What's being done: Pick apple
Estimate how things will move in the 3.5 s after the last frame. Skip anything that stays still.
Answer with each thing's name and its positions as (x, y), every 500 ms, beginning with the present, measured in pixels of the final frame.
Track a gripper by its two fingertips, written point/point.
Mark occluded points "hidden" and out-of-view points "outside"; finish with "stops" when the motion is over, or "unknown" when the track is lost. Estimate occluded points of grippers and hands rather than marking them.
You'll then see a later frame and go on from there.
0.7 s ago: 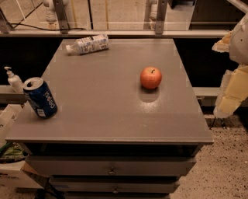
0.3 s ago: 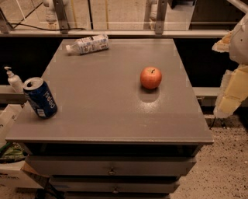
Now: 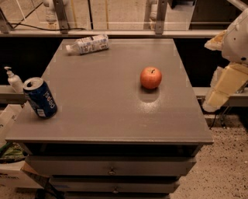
robot gripper: (207, 109)/(206, 45) (179, 99)/(183, 44) (160, 96)/(168, 47) (147, 96)/(159, 51) (140, 96)/(154, 55) (141, 94)/(155, 60) (146, 88)/(157, 64) (150, 84)/(158, 65)

